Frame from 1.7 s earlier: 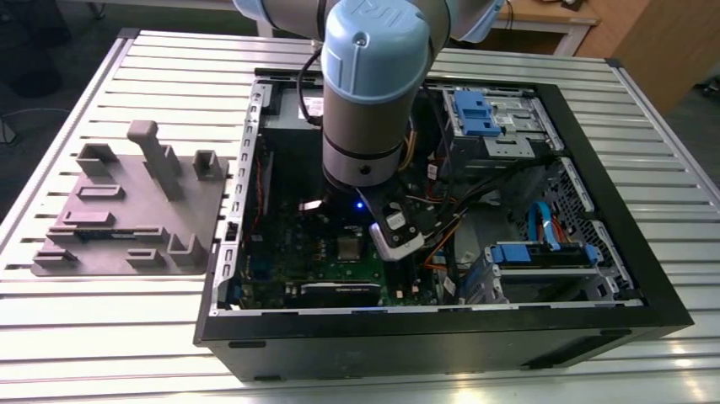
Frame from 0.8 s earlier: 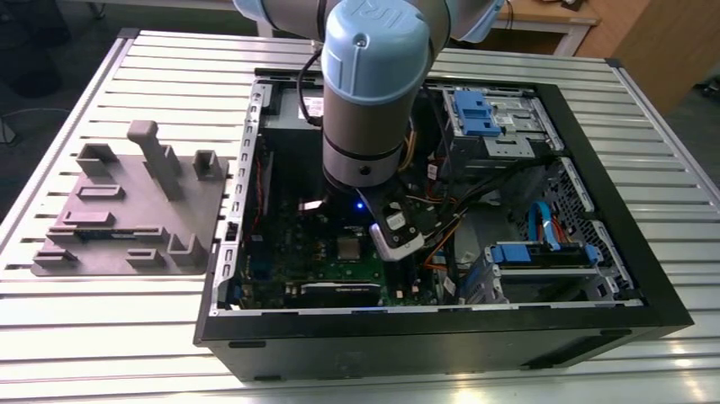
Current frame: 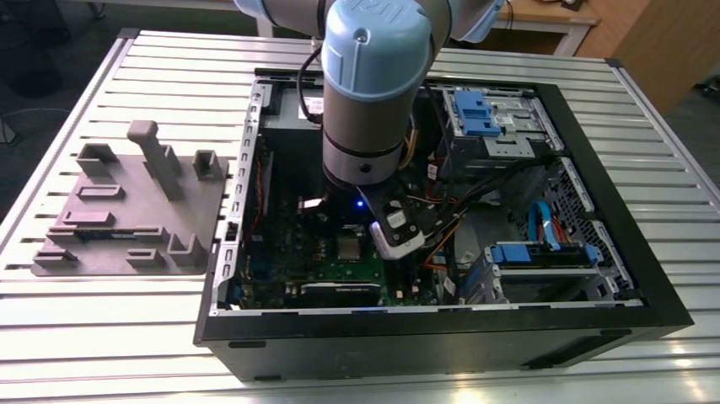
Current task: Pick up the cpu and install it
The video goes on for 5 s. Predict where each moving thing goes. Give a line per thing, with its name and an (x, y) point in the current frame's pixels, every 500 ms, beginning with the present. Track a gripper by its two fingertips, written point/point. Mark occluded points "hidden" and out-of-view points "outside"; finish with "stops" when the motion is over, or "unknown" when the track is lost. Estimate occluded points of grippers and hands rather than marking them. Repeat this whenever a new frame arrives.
gripper: (366, 246)/(336, 245) (363, 246)/(339, 246) (361, 246)/(341, 246) (362, 246)/(342, 246) (363, 246)/(342, 246) (365, 245)/(340, 245) (366, 242)/(340, 242) (366, 240)/(340, 240) (361, 239)/(345, 239) (355, 239)/(352, 239) (353, 239)/(353, 239)

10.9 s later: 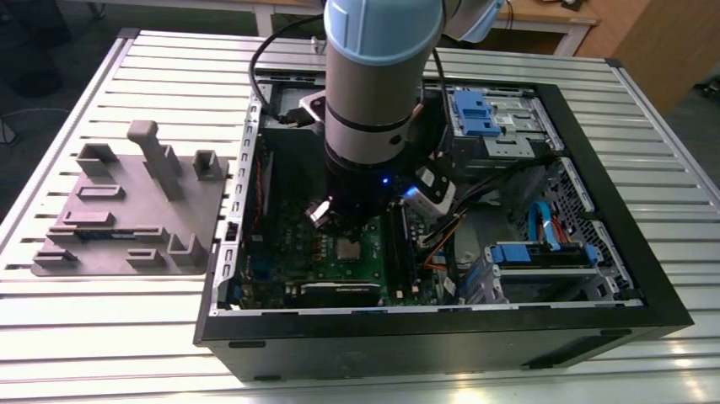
gripper: (354, 235)/(354, 235) (356, 235)/(355, 235) (366, 234)/(366, 234) (371, 232)/(371, 232) (371, 231)/(371, 232) (373, 222)/(373, 222) (373, 214)/(373, 214) (373, 214)/(373, 214) (373, 214)/(373, 214) (373, 214)/(373, 214) (375, 208)/(375, 208)

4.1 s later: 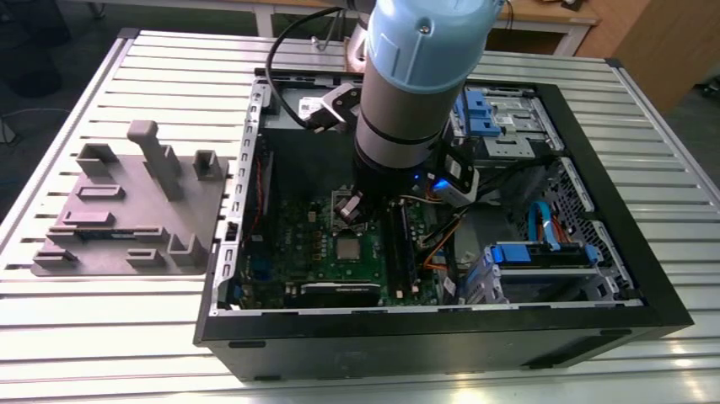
gripper: (373, 214)/(373, 214) (373, 212)/(373, 212) (375, 208)/(375, 208) (378, 203)/(378, 203) (379, 199)/(379, 199) (380, 195)/(380, 195) stops

